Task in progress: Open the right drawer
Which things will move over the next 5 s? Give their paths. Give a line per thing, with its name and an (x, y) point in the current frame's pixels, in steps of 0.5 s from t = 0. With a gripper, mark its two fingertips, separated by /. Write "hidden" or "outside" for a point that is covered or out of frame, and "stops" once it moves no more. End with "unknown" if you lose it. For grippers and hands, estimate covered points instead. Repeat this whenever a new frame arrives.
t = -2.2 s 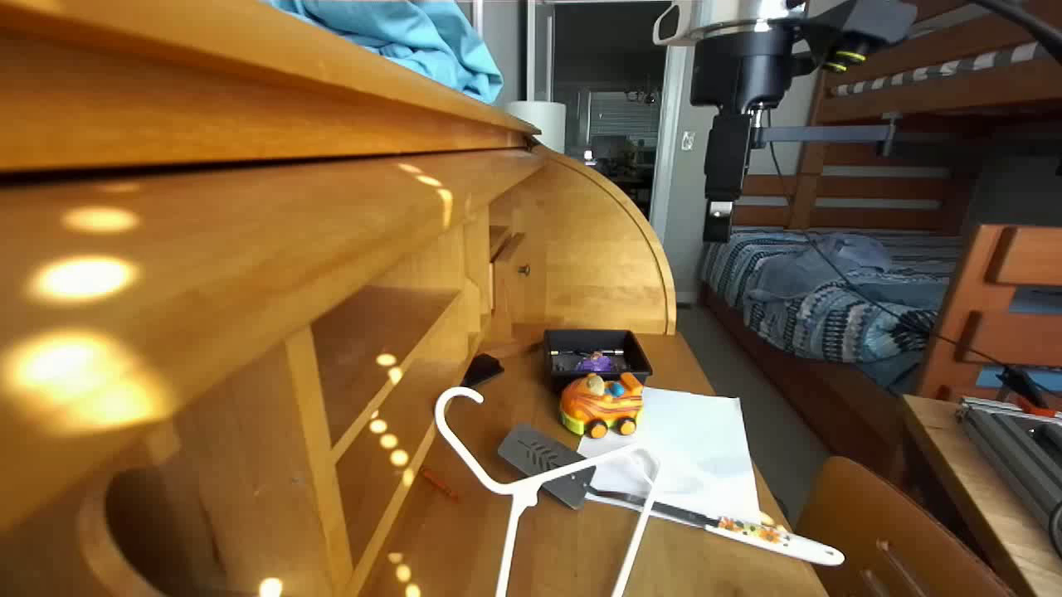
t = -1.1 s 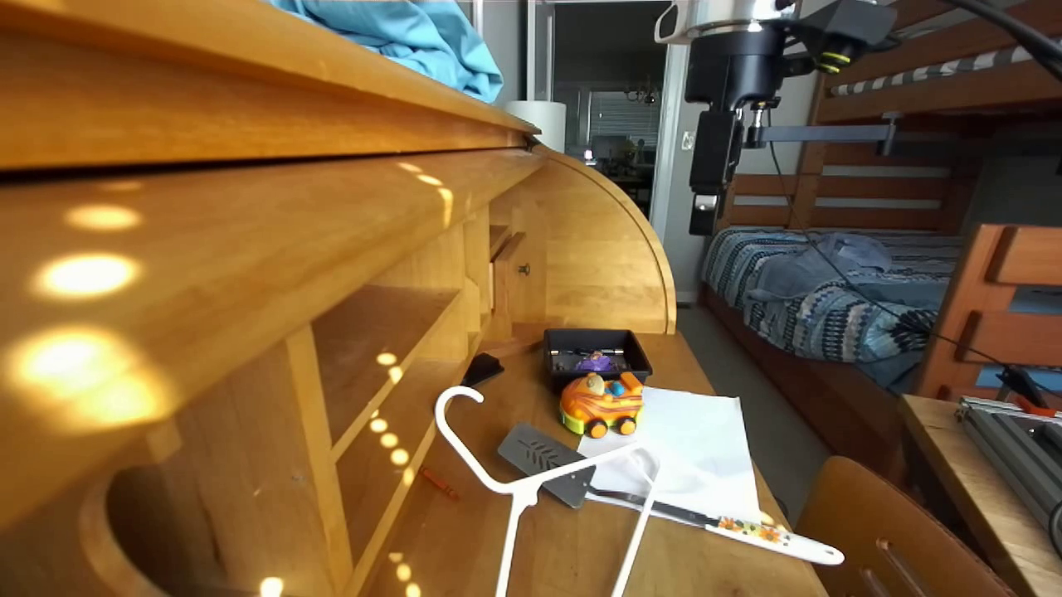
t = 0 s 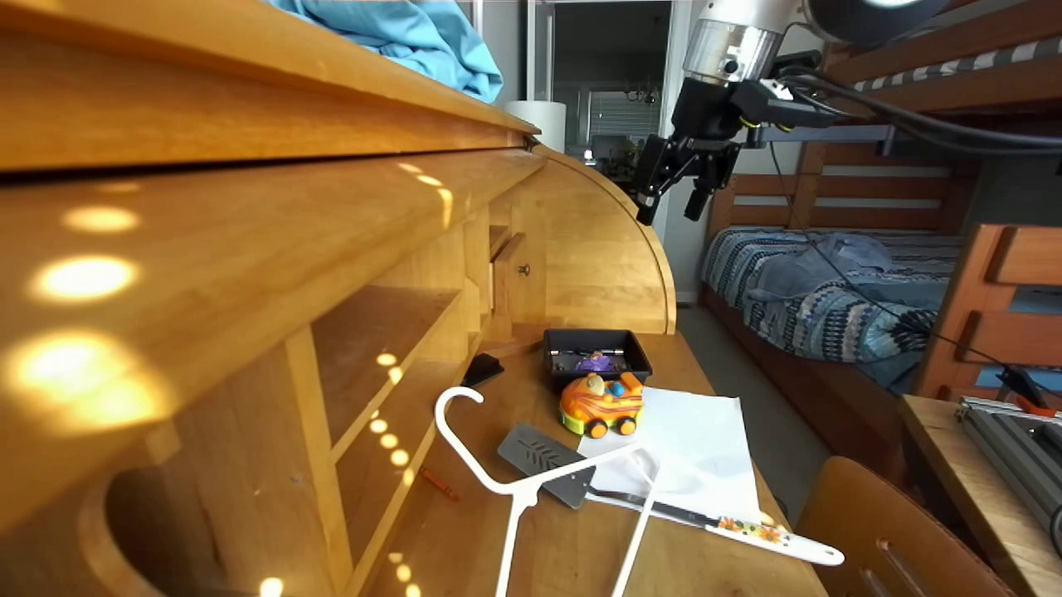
gripper: (689, 217)/(644, 222) (686, 209)/(647, 224) (640, 194)/(611, 214) (592, 186)/(570, 210) (605, 201)/(584, 226) (636, 237)/(621, 266) (638, 263)/(621, 293) (635, 263)/(619, 291) (587, 248)/(573, 276) (568, 247)/(553, 275) (558, 250)/(544, 272)

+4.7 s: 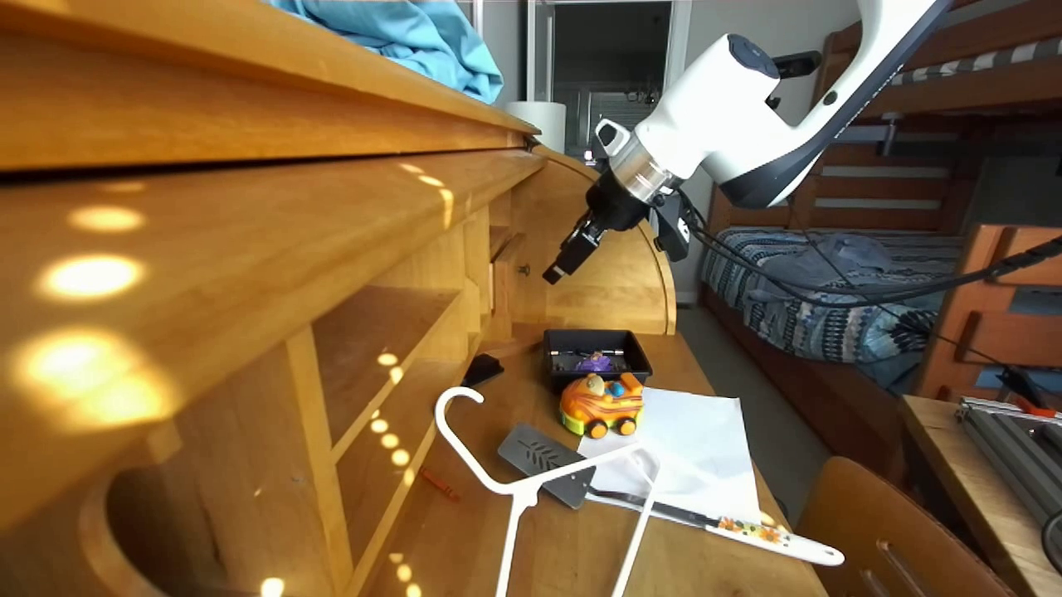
small wooden drawer with knob: (486, 274) (486, 274) (486, 274) (486, 274) (486, 274) (486, 274) (491, 274) (502, 274) (519, 276) stops
gripper: (564, 253)/(549, 280) (557, 246)/(542, 266) (560, 273)/(549, 293) (553, 275)/(543, 296) (538, 266)/(529, 285) (527, 274)/(523, 282) (524, 274)/(520, 281) (546, 277)/(543, 283) (565, 279)/(561, 285) (594, 292)/(587, 304) (650, 321)/(641, 351)

